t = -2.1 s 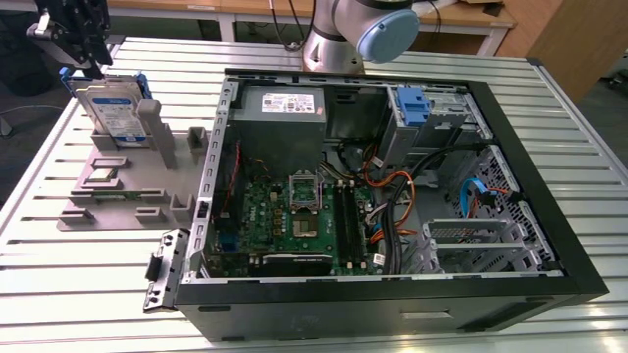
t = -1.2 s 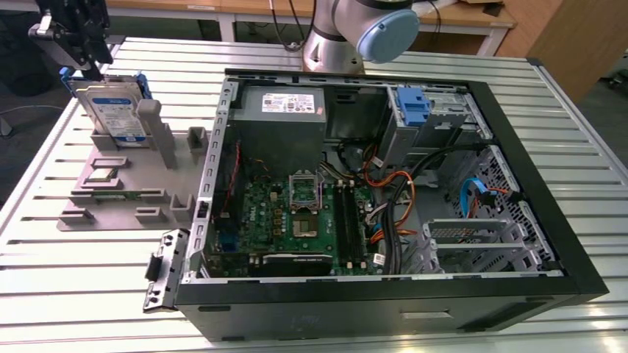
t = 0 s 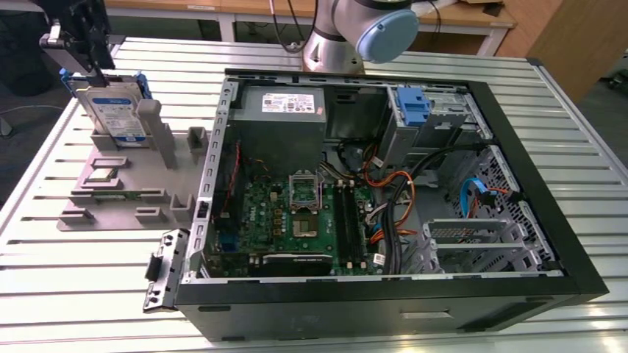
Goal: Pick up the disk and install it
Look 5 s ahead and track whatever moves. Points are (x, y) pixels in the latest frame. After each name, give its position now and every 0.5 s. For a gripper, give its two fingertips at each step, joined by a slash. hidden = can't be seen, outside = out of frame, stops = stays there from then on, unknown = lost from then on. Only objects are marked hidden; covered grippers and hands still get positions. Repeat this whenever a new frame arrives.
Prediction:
black robot gripper: (98, 86)/(110, 72) (99, 89)/(111, 75) (101, 92)/(112, 77) (102, 95)/(113, 80) (103, 97)/(114, 81) stops

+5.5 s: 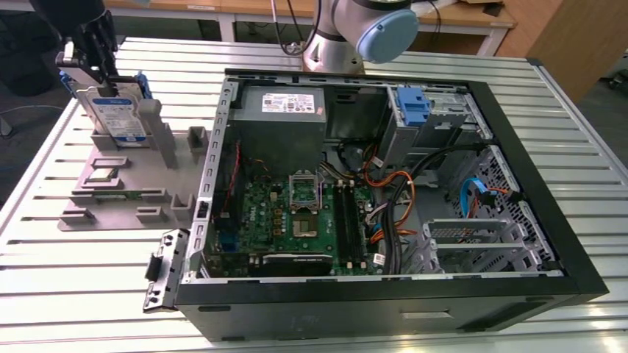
hard disk in blue caddy: (116, 111) (116, 111) (116, 110) (116, 109) (115, 108) (115, 108) (115, 108) (113, 105) (111, 100) (107, 90) (104, 85)
black robot gripper: (109, 96)/(114, 86) (109, 96)/(114, 86) (108, 95)/(113, 85) (108, 94)/(113, 84) (107, 93)/(112, 83) (107, 93)/(112, 83) (107, 93)/(112, 83) (105, 90)/(110, 80) (102, 84)/(107, 75) (97, 74)/(102, 64) (94, 67)/(99, 57)

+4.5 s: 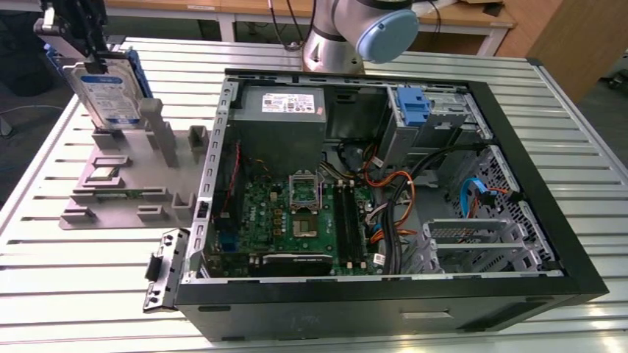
hard disk in blue caddy: (107, 90) (104, 85) (102, 81) (101, 79) (100, 78) (99, 76) (98, 75) (97, 73) (93, 66) (88, 57) (84, 48)
black robot gripper: (97, 74)/(102, 64) (94, 67)/(99, 57) (91, 64)/(96, 54) (90, 62)/(95, 52) (89, 59)/(94, 50) (87, 57)/(93, 47) (86, 55)/(92, 45) (85, 52)/(90, 43) (80, 43)/(85, 34) (74, 32)/(80, 24) (68, 22)/(74, 13)

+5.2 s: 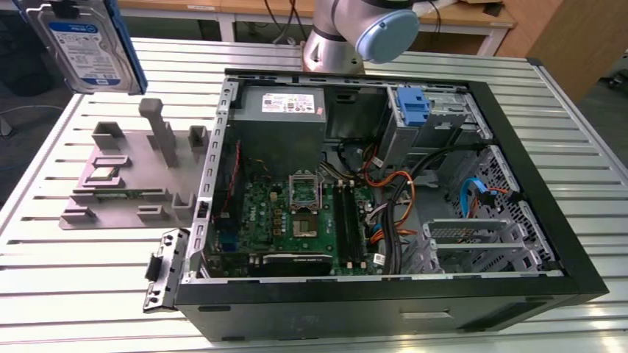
hard disk in blue caddy: (82, 45) (82, 44) (80, 41) (77, 37) (74, 32) (72, 29) (72, 28) (70, 26) (68, 24) stops

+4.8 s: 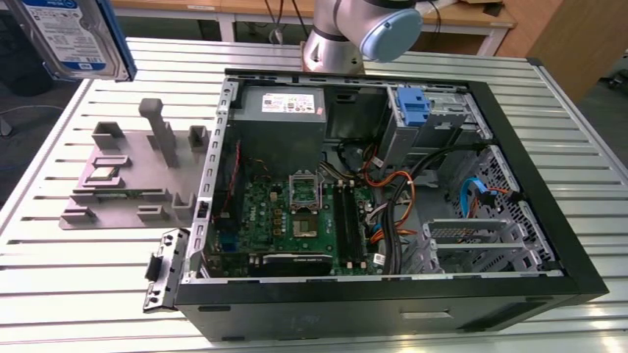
hard disk in blue caddy: (65, 24) (63, 18) (66, 17) (74, 17) (90, 17) (105, 17) (121, 18) (134, 18) (147, 19) (160, 20) (174, 21)

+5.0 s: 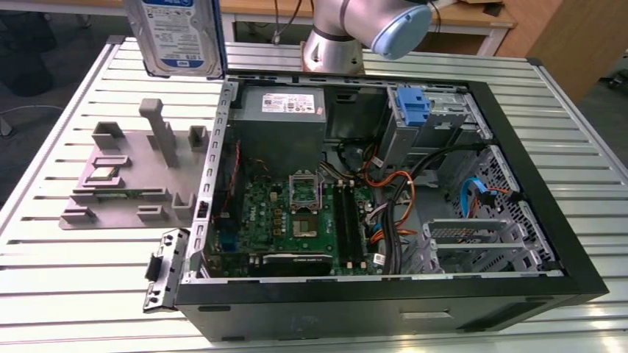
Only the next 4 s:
hard disk in blue caddy: (174, 21) (188, 21) (203, 22) (219, 23) (235, 24) (251, 25) (267, 26) (280, 28) (289, 28)

